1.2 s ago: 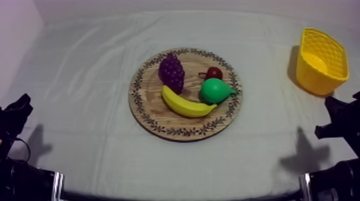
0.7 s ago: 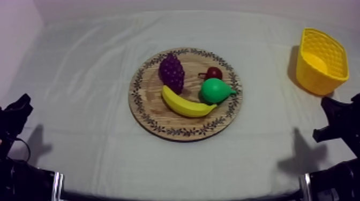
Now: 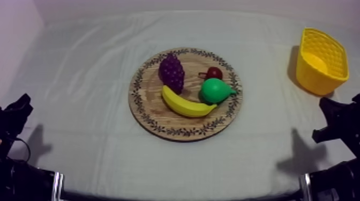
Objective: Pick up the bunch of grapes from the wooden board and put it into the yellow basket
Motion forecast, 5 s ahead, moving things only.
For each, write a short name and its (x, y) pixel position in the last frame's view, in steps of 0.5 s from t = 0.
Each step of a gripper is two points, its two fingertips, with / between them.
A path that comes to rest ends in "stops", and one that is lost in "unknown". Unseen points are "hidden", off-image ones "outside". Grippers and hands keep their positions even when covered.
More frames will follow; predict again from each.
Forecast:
bunch of purple grapes: (172, 72) (172, 72) (172, 72) (172, 72) (172, 72) (172, 72) (172, 72) (172, 72) (183, 62) (196, 50) (259, 24)
robot's right gripper: (329, 105)/(329, 105) (331, 87)/(331, 87) (322, 15)/(322, 15) outside (215, 1)/(215, 1) (186, 31)/(213, 26) (172, 53)/(207, 44) (168, 68)/(199, 58) (167, 73)/(193, 64) (181, 59)/(206, 50) (251, 22)/(277, 19)

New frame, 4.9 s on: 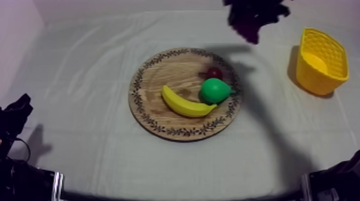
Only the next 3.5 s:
bunch of purple grapes: (245, 24) (312, 24) (316, 48) (323, 75) stops
robot's right gripper: (234, 26)/(260, 23) (303, 22)/(326, 26) (315, 36)/(343, 44) (327, 35)/(355, 43) (347, 57)/(355, 58) (341, 94)/(342, 94) (330, 106)/(331, 106) (332, 104)/(332, 104)

